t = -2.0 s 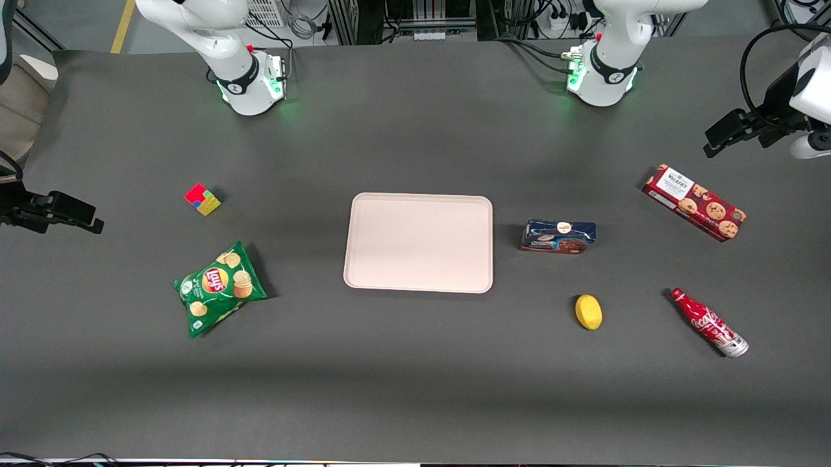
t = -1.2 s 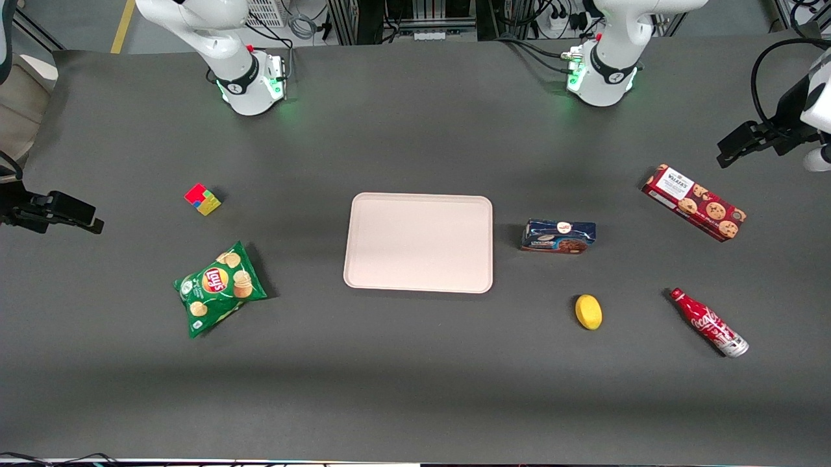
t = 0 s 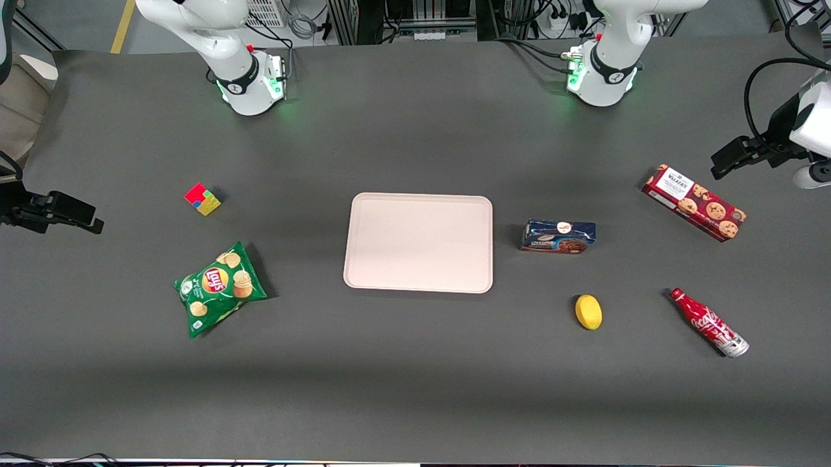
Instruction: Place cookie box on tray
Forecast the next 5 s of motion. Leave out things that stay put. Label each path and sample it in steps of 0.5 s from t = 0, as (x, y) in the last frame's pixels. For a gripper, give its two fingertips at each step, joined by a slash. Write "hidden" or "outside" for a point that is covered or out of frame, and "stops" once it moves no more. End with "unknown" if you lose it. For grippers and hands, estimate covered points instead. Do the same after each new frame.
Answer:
blue cookie box: (558, 236) (558, 236) (558, 236) (558, 236) (558, 236) (558, 236) (558, 236) (557, 237) (558, 240) (566, 219) (540, 185)
right gripper: (714, 178)/(713, 158) (710, 157)/(708, 138) (674, 118)/(669, 109) (626, 213)/(617, 196) (587, 257)/(578, 223) (568, 259)/(566, 223) (566, 256)/(566, 224) (563, 251)/(569, 228) (563, 252)/(572, 231) (570, 233)/(582, 213) (537, 197)/(554, 185)

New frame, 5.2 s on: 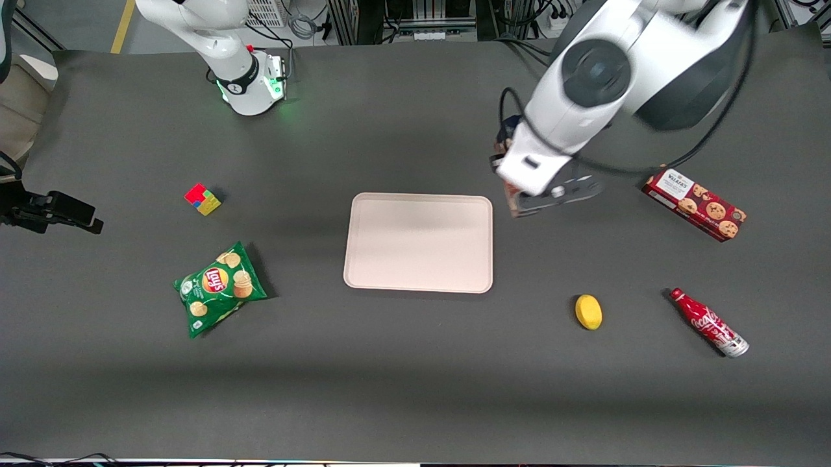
blue cookie box: (517, 169) (478, 232) (477, 239) stops
right gripper: (510, 178)/(530, 171) (469, 239)/(490, 236) (466, 243)/(488, 240) (466, 245)/(495, 243) (469, 243)/(502, 240) (526, 199)/(560, 199) (697, 113)/(695, 94) (737, 97)/(737, 72) (732, 108)/(730, 83) stops

